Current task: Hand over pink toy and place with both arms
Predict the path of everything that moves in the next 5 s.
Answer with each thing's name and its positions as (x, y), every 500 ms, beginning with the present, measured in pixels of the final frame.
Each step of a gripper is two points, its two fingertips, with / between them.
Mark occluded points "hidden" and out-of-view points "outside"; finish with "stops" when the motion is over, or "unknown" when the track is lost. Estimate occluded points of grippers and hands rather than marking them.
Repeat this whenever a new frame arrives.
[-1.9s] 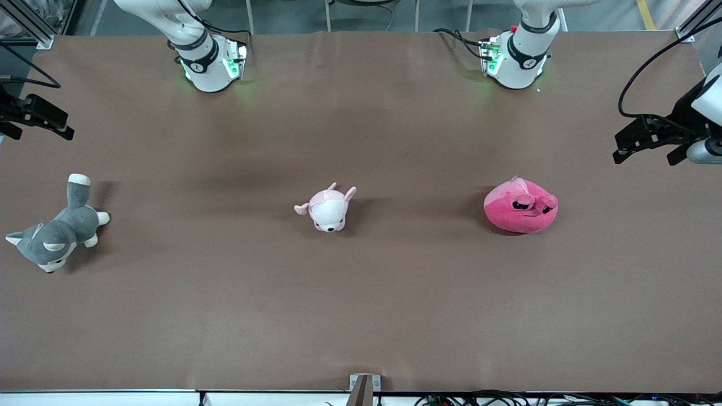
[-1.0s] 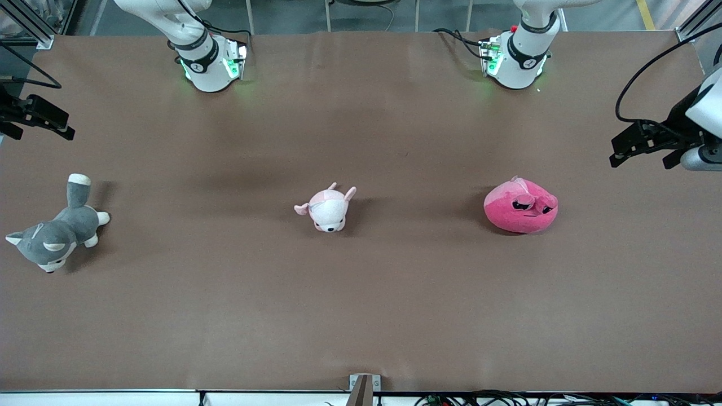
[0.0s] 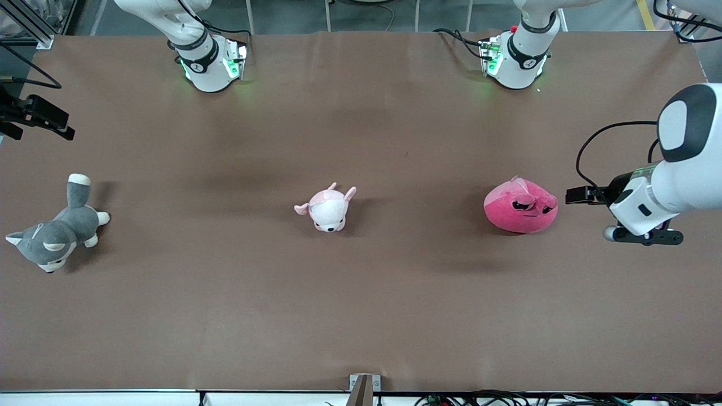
bright pink round plush toy: (520, 206) (520, 206) (520, 206) (520, 206) (520, 206) (512, 203) (505, 199) (482, 188) (414, 154) (347, 121) (337, 125)
robot's left gripper: (569, 200)/(606, 202) (554, 204)/(586, 203) (545, 206)/(574, 205) (539, 207)/(565, 205) (534, 204)/(556, 202) (539, 200)/(546, 200) (540, 196)/(544, 195) (492, 168)/(497, 166) (394, 114)/(400, 113) (347, 91)/(353, 90) (329, 96)/(334, 95)
robot's right gripper: (22, 135)/(71, 136) (22, 135)/(71, 136) (22, 135)/(71, 134) (23, 135)/(72, 134) (23, 135)/(72, 134) (22, 135)/(70, 134) (30, 163)/(74, 164) (58, 181)/(97, 185) (123, 169)/(151, 191) (203, 133)/(224, 164) (276, 99)/(294, 131)

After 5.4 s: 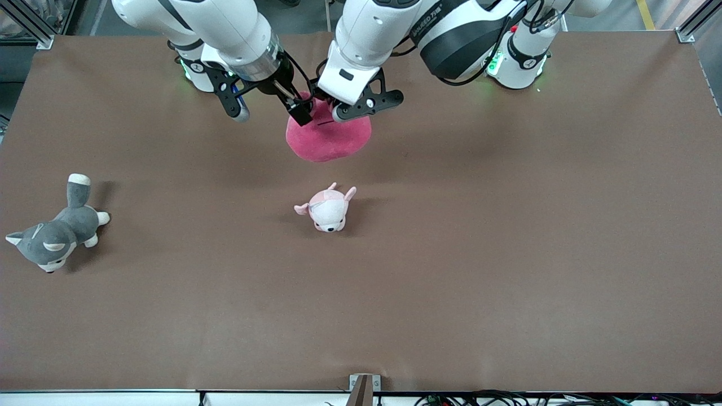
bright pink round plush toy: (328, 130) (331, 129) (334, 129) (295, 146) (231, 188) (222, 200) (213, 210) (206, 217) stops
robot's left gripper: (328, 99)/(334, 98) (328, 100)/(334, 99) (328, 100)/(333, 98) (316, 101)/(346, 94) (343, 87)/(385, 79) (413, 53)/(460, 48) (496, 53)/(546, 49) (598, 89)/(648, 83) (642, 120)/(690, 114) (662, 134)/(710, 127) (652, 141)/(701, 135)
robot's right gripper: (290, 89)/(308, 120) (299, 98)/(308, 113) (303, 105)/(305, 109) (284, 122)/(286, 126) (219, 170)/(222, 173) (191, 190)/(193, 193) (186, 197)/(188, 202) (146, 204)/(165, 217) (82, 215)/(120, 219) (56, 208)/(99, 210) (53, 209)/(96, 211)

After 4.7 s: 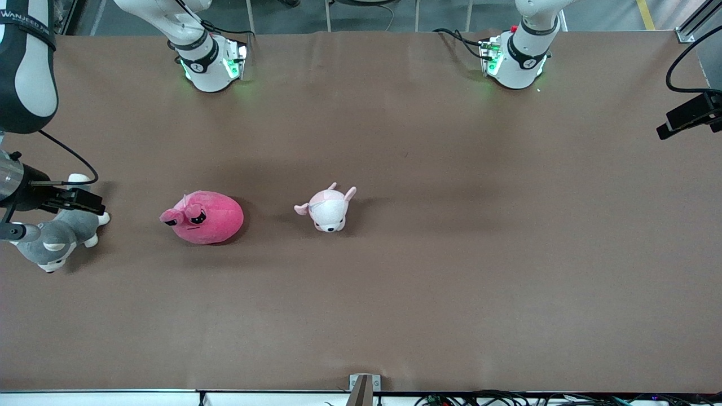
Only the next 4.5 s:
robot's left gripper: (661, 134)/(710, 127) (645, 143)/(694, 137) (656, 139)/(706, 134) (659, 141)/(710, 137) stops
robot's right gripper: (57, 209)/(100, 211) (54, 197)/(97, 199) (41, 159)/(85, 160) (35, 141)/(80, 142) (32, 134)/(78, 136) (23, 128)/(71, 129) (26, 127)/(73, 128) stops

